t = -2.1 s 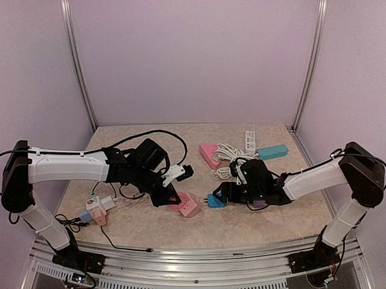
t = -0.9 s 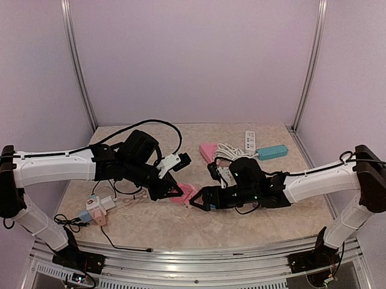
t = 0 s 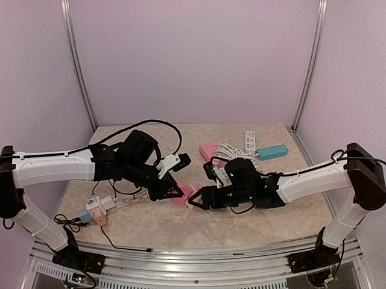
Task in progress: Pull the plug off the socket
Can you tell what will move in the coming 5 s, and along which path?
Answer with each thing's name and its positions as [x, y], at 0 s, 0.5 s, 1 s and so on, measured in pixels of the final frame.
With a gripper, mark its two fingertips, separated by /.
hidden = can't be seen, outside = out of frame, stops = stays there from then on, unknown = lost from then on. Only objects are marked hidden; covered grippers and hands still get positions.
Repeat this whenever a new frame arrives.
bright pink plug adapter: [180, 193] [180, 191] [180, 191] [180, 191] [180, 190] [181, 190] [181, 190] [183, 189] [203, 187] [217, 187] [218, 194]
light pink cube socket: [194, 196] [194, 194] [194, 194] [194, 193] [194, 192] [197, 192] [204, 189] [211, 180] [226, 172] [237, 167] [237, 166]
robot's left gripper: [180, 192]/[182, 195] [180, 189]/[182, 192] [180, 189]/[182, 193] [180, 188]/[182, 191] [180, 187]/[182, 190] [180, 188]/[181, 192] [181, 189]/[182, 192] [180, 186]/[182, 190] [197, 178]/[200, 179] [219, 185]/[222, 186] [217, 192]/[220, 193]
robot's right gripper: [190, 201]/[200, 201] [189, 199]/[201, 199] [190, 197]/[202, 198] [189, 197]/[201, 197] [190, 196]/[202, 196] [192, 196]/[204, 197] [200, 197]/[213, 197] [207, 183]/[221, 183] [230, 171]/[243, 172] stops

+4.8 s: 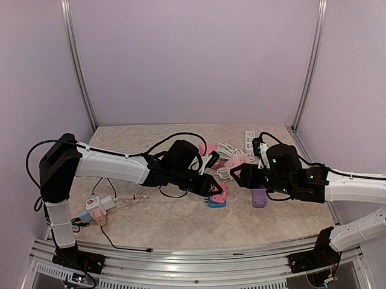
bright pink plug adapter: [218, 193] [217, 196] [219, 196] [229, 198] [241, 202] hidden [241, 202] stops
light pink cube socket: [237, 166] [237, 166] [237, 167] [237, 167] [234, 169] [218, 196] [219, 215] [221, 215] [222, 214] hidden hidden
robot's left gripper: [218, 191]/[221, 192] [216, 195]/[218, 195] [216, 193]/[220, 194] [212, 192]/[219, 194] [198, 186]/[213, 190] [159, 162]/[180, 164] [134, 157]/[154, 155] [131, 161]/[150, 158] [128, 162]/[148, 160] [120, 164]/[140, 160] [85, 188]/[107, 177]
robot's right gripper: [232, 171]/[245, 172] [232, 172]/[245, 173] [231, 172]/[244, 173] [231, 172]/[244, 173] [230, 175]/[243, 174] [212, 205]/[225, 197] [213, 225]/[227, 216] [217, 222]/[232, 215] [215, 223]/[234, 213] [211, 218]/[235, 205] [219, 195]/[244, 187]

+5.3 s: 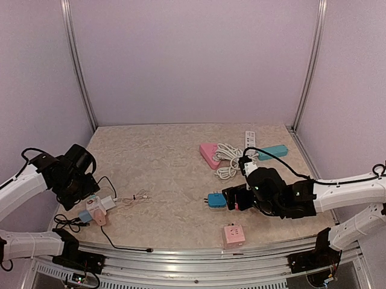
white cube socket with coloured chargers: [95, 209] [95, 209] [95, 209] [95, 209] [95, 210] [109, 168] [124, 160] [138, 154] stops
white charger plug: [108, 203] [108, 203] [108, 203] [108, 203] [108, 203] [124, 161] [138, 154] [150, 148] stops
robot's left gripper: [74, 203]/[94, 189] [82, 203]/[99, 191] [83, 204]/[100, 193] [86, 206]/[100, 197] [88, 206]/[100, 198] [107, 160]/[118, 153] [133, 150]/[145, 143] [130, 148]/[142, 141] [132, 149]/[143, 142] stops
robot's right gripper: [223, 191]/[247, 184] [227, 190]/[251, 184] [226, 189]/[249, 183] [225, 189]/[248, 183] [226, 188]/[249, 183] [217, 181]/[239, 177] [174, 166]/[196, 168] [152, 162]/[169, 167] [151, 149]/[168, 156] [152, 147]/[165, 152] [151, 146]/[164, 150]

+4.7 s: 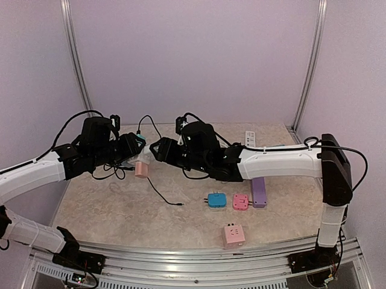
white cube socket with coloured chargers: [140, 154] [141, 154] [142, 154] [144, 154] [147, 155] [149, 151] [151, 151] [152, 153] stops
white charger plug: [152, 150] [154, 149] [154, 150] [156, 150] [160, 151] [161, 147] [162, 147] [164, 149] stops
robot's left gripper: [132, 149]/[144, 142] [134, 148]/[146, 142] [135, 148]/[147, 142] [137, 148]/[149, 142] [141, 150]/[153, 144] [143, 144]/[154, 138] [144, 143]/[155, 138] [146, 146]/[157, 142] [147, 144]/[159, 140] [148, 142]/[160, 137] [148, 146]/[160, 142]
robot's right gripper: [152, 147]/[165, 152] [151, 146]/[163, 149] [152, 145]/[161, 148] [155, 146]/[164, 149] [157, 147]/[167, 149] [158, 141]/[169, 142] [159, 142]/[170, 143] [161, 146]/[172, 147] [162, 144]/[174, 145] [162, 142]/[174, 143] [163, 146]/[174, 147]

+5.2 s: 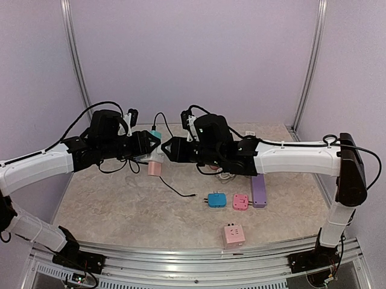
white cube socket with coloured chargers: [154, 152] [156, 151] [157, 153] [157, 154] [158, 154] [159, 153] [160, 153] stops
robot's left gripper: [148, 146]/[160, 142] [150, 144]/[162, 140] [151, 146]/[163, 143] [151, 146]/[163, 143] [153, 145]/[164, 142] [154, 147]/[165, 144] [154, 146]/[165, 143] [155, 144]/[165, 141] [154, 145]/[165, 142] [155, 145]/[166, 142] [157, 143]/[167, 140]

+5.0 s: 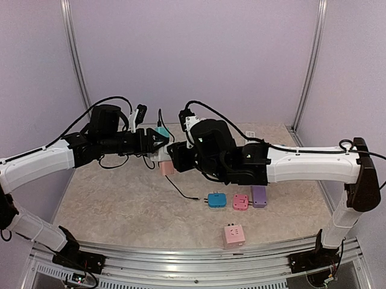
white cube socket with coloured chargers: [162, 151] [162, 154] [161, 153] [158, 151] [146, 143] [130, 138] [128, 137] [127, 138] [128, 138] [129, 139] [132, 141]
white charger plug: [172, 150] [172, 151] [172, 151] [167, 155] [176, 155] [195, 186] [195, 210] [199, 216] [200, 216] [197, 216] [197, 216]
robot's left gripper: [157, 143]/[167, 140] [156, 145]/[166, 143] [155, 145]/[166, 142] [152, 144]/[163, 141] [139, 135]/[150, 132] [122, 130]/[132, 126] [119, 130]/[129, 125] [119, 131]/[129, 126] [119, 131]/[129, 127] [118, 133]/[128, 128] [124, 136]/[133, 128]
robot's right gripper: [168, 149]/[181, 146] [170, 151]/[180, 149] [169, 150]/[180, 148] [161, 156]/[173, 152] [174, 153]/[186, 149] [194, 184]/[203, 183] [192, 210]/[202, 209] [195, 212]/[205, 212] [195, 213]/[215, 212] [209, 199]/[231, 197] [172, 170]/[196, 164]

